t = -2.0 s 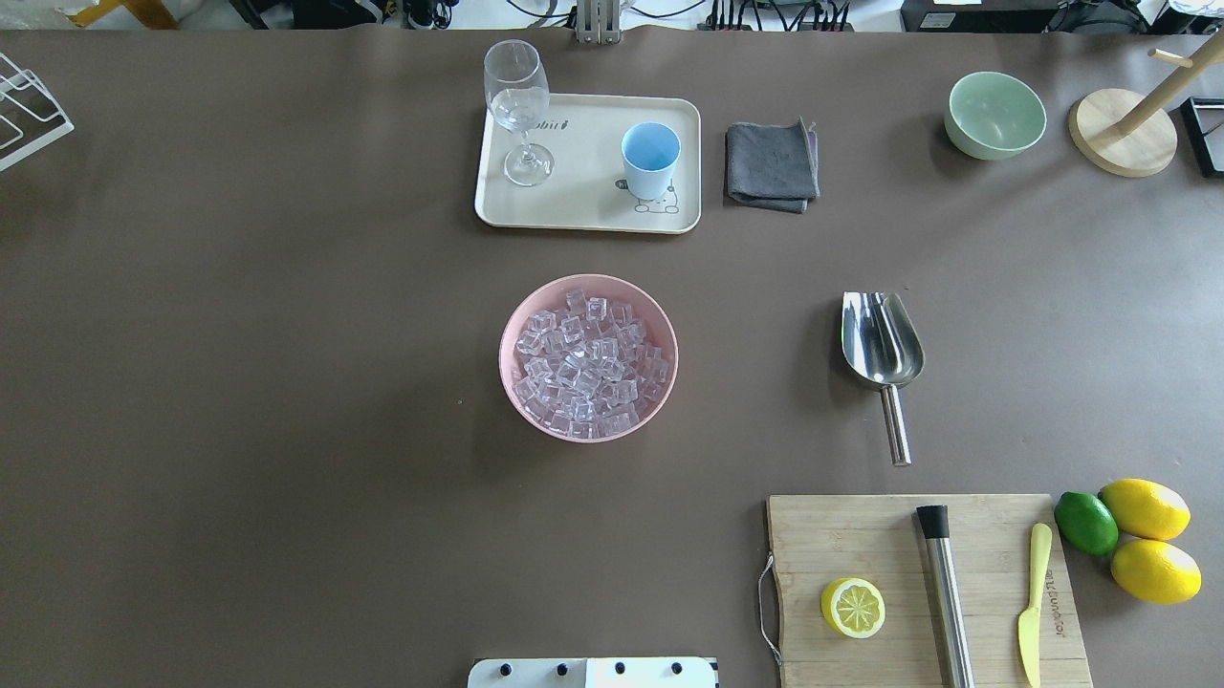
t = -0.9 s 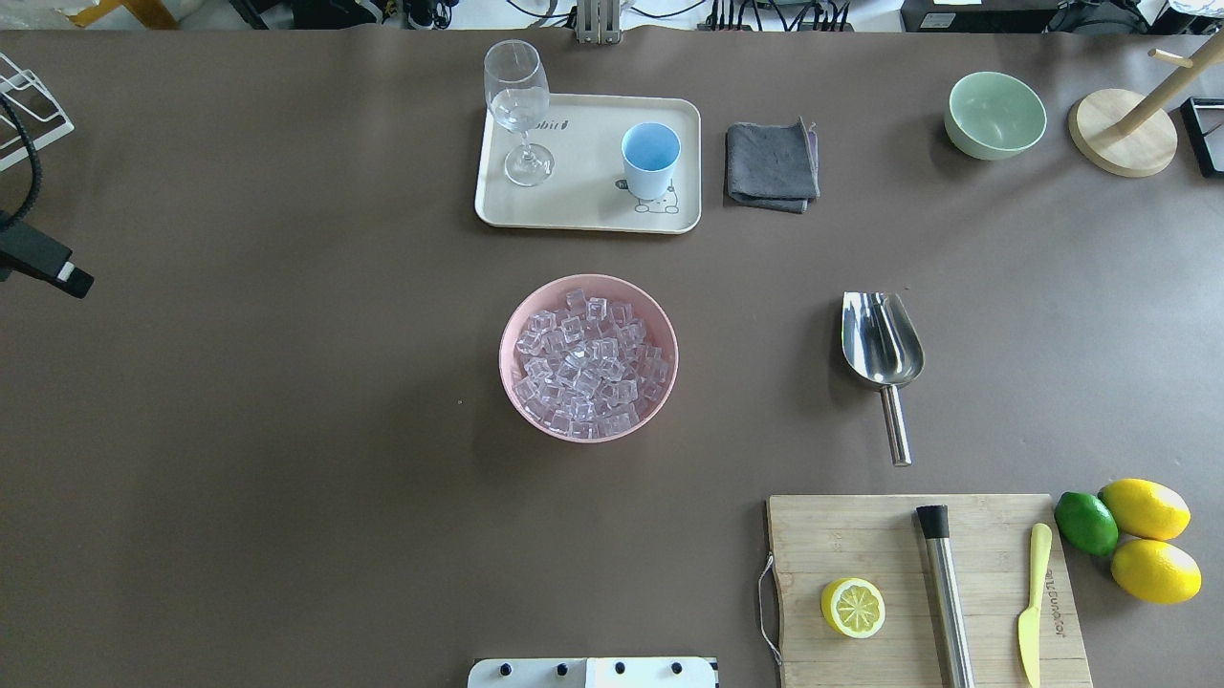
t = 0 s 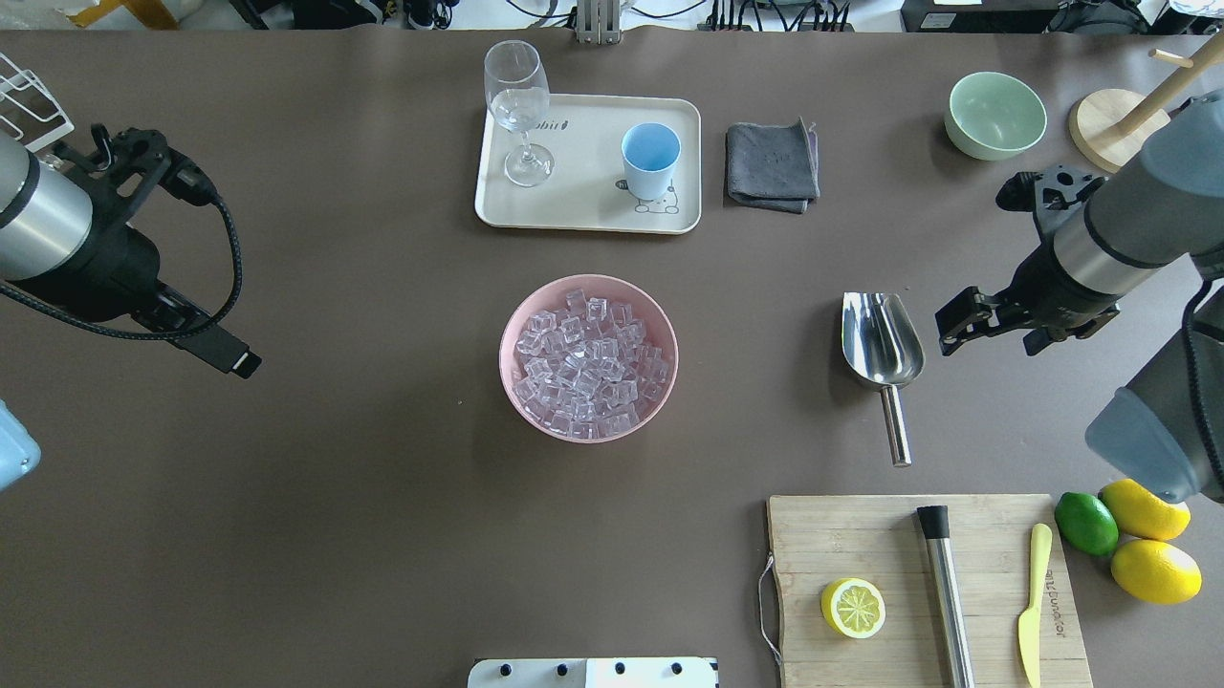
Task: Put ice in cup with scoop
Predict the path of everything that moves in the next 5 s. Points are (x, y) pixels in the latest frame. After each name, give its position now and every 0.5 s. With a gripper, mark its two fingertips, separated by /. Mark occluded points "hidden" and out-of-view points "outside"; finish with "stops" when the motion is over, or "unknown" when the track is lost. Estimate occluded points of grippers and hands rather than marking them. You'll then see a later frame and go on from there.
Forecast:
metal scoop: (885, 363) (885, 363) (885, 363) (885, 363) (885, 363) (886, 362) (887, 354) (921, 297) (942, 281) (939, 288) (896, 275)
robot's left gripper: (198, 324)/(255, 366) (282, 358)/(333, 414) (364, 384)/(407, 448) (421, 402)/(459, 470) (457, 427)/(491, 500) (457, 420)/(491, 490) (457, 410)/(493, 477) (469, 392)/(505, 455) (467, 369)/(504, 430) (470, 349)/(499, 415) (480, 345)/(507, 412)
robot's right gripper: (943, 349)/(1020, 349) (860, 411)/(935, 410) (857, 433)/(930, 431) (861, 439)/(931, 439) (860, 440)/(918, 440) (877, 443)/(896, 444) (880, 440)/(897, 440) (933, 391)/(951, 387) (978, 366)/(995, 359) (1002, 368)/(1017, 357) (974, 340)/(989, 327)

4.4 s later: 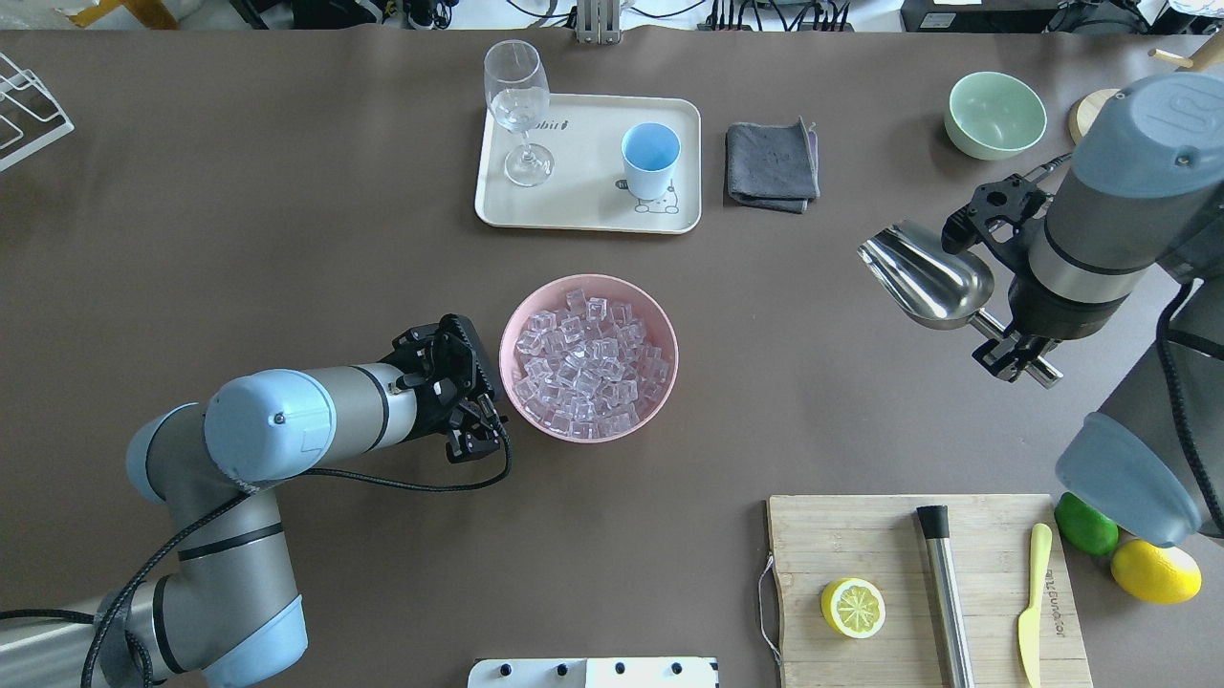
metal scoop: (947, 292) (913, 273) (833, 290) (777, 309) (724, 328) (672, 347) (664, 346) (659, 344) (649, 354) (655, 367) (659, 375)
robot's right gripper: (1004, 376)/(1019, 365) (988, 345)/(1003, 332) (909, 349)/(924, 334) (822, 397)/(835, 379) (790, 416)/(799, 395) (774, 387)/(781, 367) (772, 371)/(777, 351) (758, 365)/(763, 347) (740, 376)/(744, 358) (748, 389)/(751, 371) (761, 392)/(763, 374)

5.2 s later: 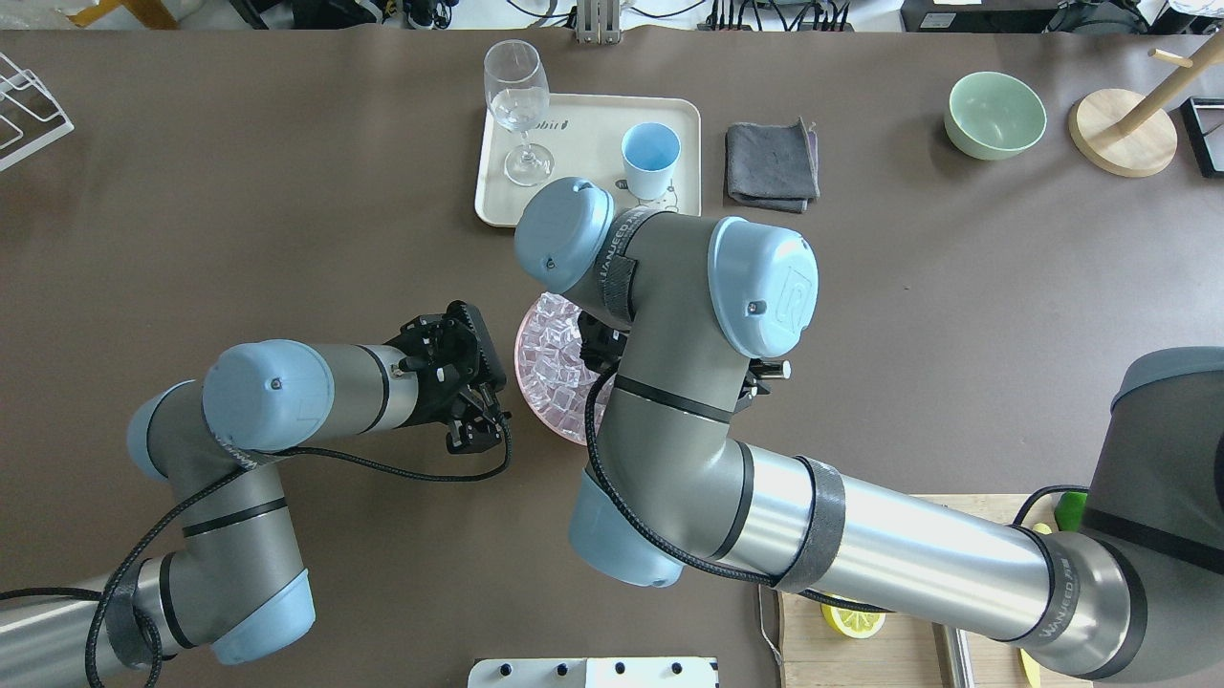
metal scoop: (660, 376) (651, 378) (643, 380) (635, 382) (629, 383) (624, 384) (620, 385) (614, 392) (612, 395) (608, 391) (606, 386)
pink bowl of ice: (602, 363) (599, 363) (597, 365) (595, 367) (594, 371) (593, 376) (594, 378) (593, 388) (591, 394) (581, 394) (578, 394)
small batch of clear ice cubes: (578, 378) (572, 378) (569, 379) (567, 380) (564, 382) (562, 384) (562, 386) (558, 396) stops
robot's left gripper: (476, 347)/(502, 414) (476, 347)/(503, 414) (477, 347)/(503, 414) (478, 346)/(504, 414) (477, 346)/(503, 414) (477, 346)/(503, 414) (475, 344)/(501, 412) (467, 341)/(494, 409) (452, 332)/(479, 400) (444, 327)/(471, 395) (442, 328)/(469, 397)
robot's right gripper: (761, 391)/(763, 373) (750, 387)/(751, 369) (746, 385)/(746, 368) (738, 384)/(737, 367) (726, 382)/(724, 365) (732, 370)/(729, 354) (722, 374)/(719, 358) (714, 388)/(711, 372) (713, 387)/(709, 371) (713, 380)/(708, 364) (706, 377)/(702, 361)

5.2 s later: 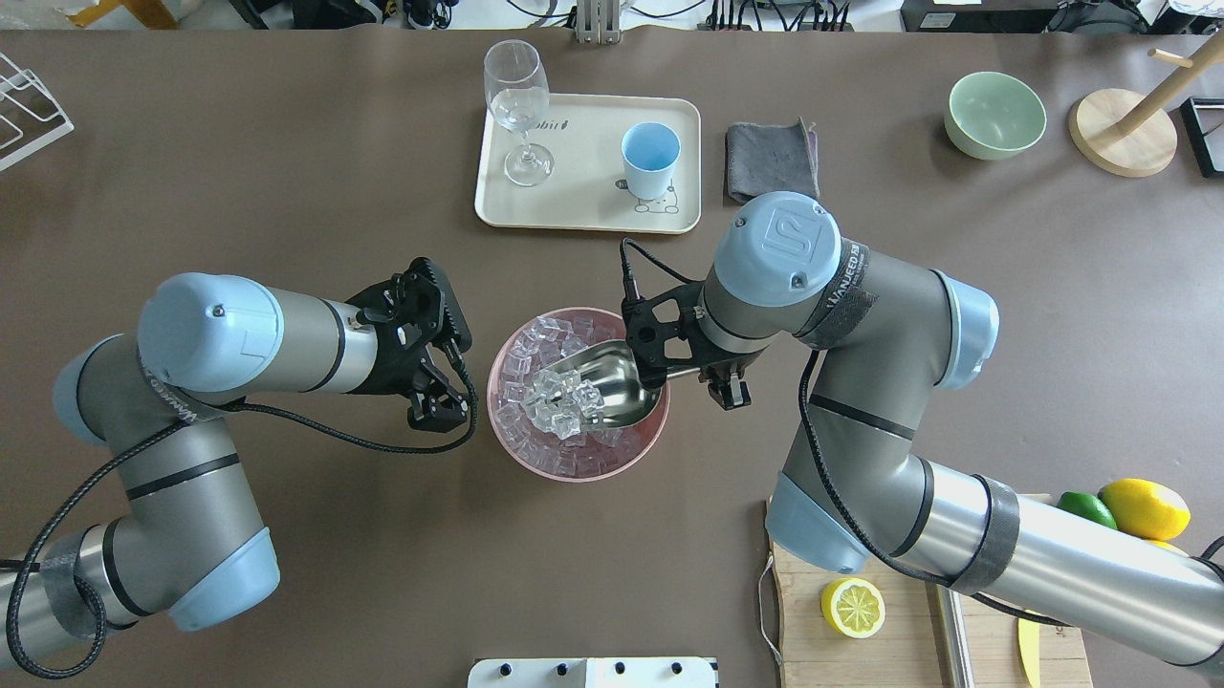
metal scoop: (606, 384) (605, 372) (610, 336) (626, 285) (664, 227) (721, 179) (753, 151) (737, 138) (719, 141) (711, 143) (704, 145)
small batch of clear ice cubes: (562, 398) (560, 385) (572, 344) (598, 282) (641, 215) (706, 164) (741, 137) (724, 124) (698, 124) hidden hidden
robot's left gripper: (442, 329)/(469, 398) (441, 344)/(465, 412) (440, 357)/(463, 426) (401, 348)/(427, 412) (315, 328)/(353, 385) (274, 313)/(311, 372) (249, 290)/(287, 348) (175, 253)/(222, 306) (37, 246)/(92, 284) outside outside
robot's right gripper: (705, 378)/(700, 362) (700, 373)/(695, 357) (702, 354)/(699, 337) (707, 330)/(709, 314) (721, 305)/(731, 293) (760, 266)/(774, 258) (785, 239)/(801, 233) (759, 222)/(776, 218) (738, 214)/(755, 209) stops

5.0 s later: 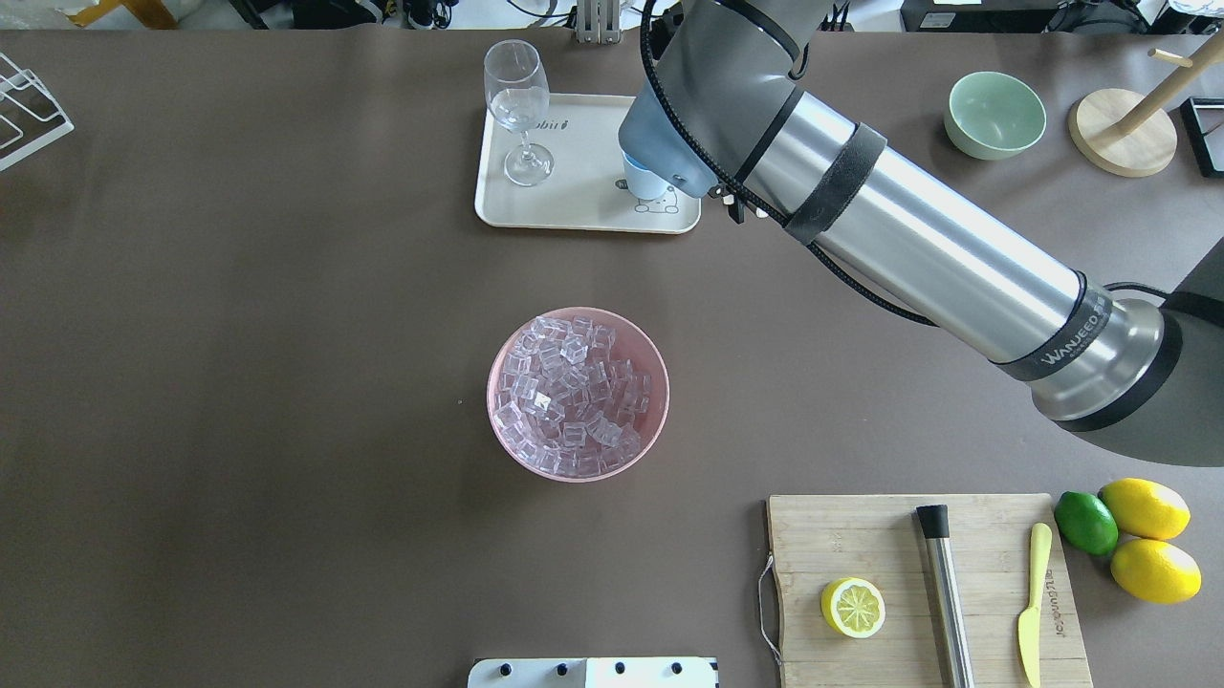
metal scoop: (704, 145) (698, 145) (694, 146) (692, 147) (693, 147) (698, 149) (716, 160) (795, 208) (874, 232) (936, 235) (952, 260)
robot's right gripper: (738, 222)/(755, 215) (736, 221)/(754, 213) (738, 222)/(756, 215) (740, 224)/(758, 217) (741, 225)/(759, 218) (744, 227)/(761, 219) (758, 238)/(776, 230) (822, 280)/(839, 272) (921, 322)/(939, 315) (975, 329)/(996, 325) (972, 331)/(993, 331)

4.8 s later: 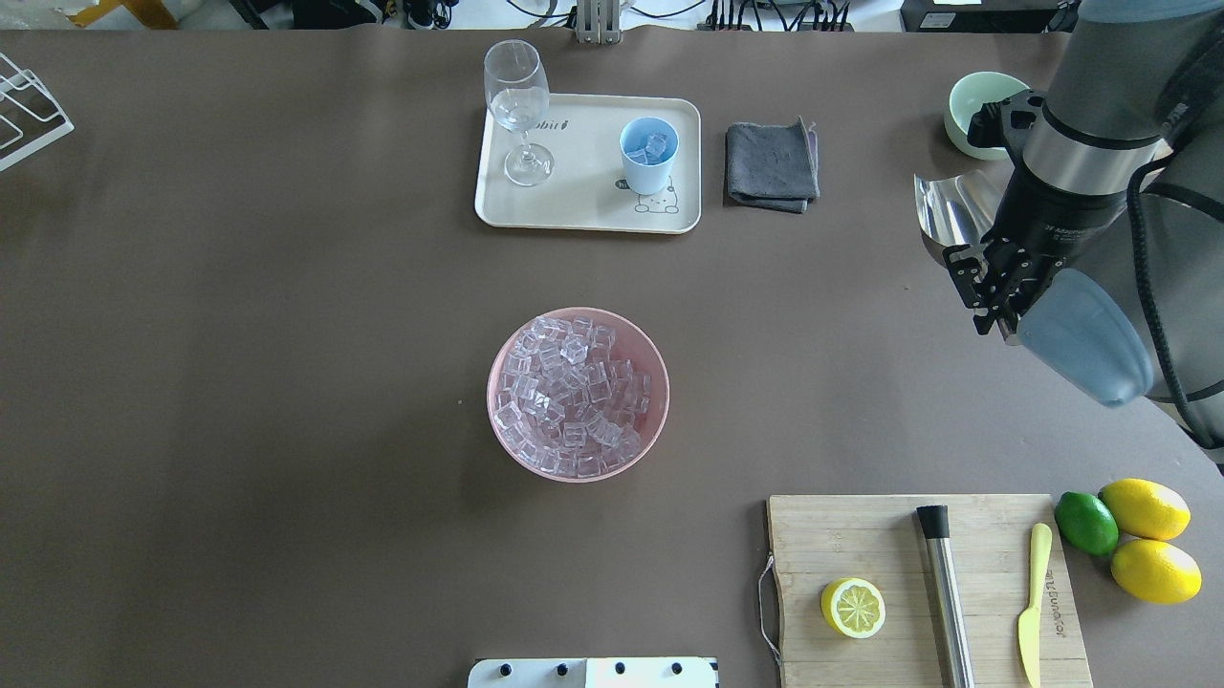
metal scoop: (962, 237) (940, 290) (921, 331) (906, 354) (897, 365) stops
robot's right gripper: (979, 330)/(1001, 329) (956, 354)/(976, 354) (927, 429)/(945, 429) (906, 448)/(923, 448) (898, 450)/(915, 450) (879, 449)/(925, 448) (866, 439)/(940, 437) (916, 390)/(993, 386) (1085, 341)/(1167, 331) outside outside

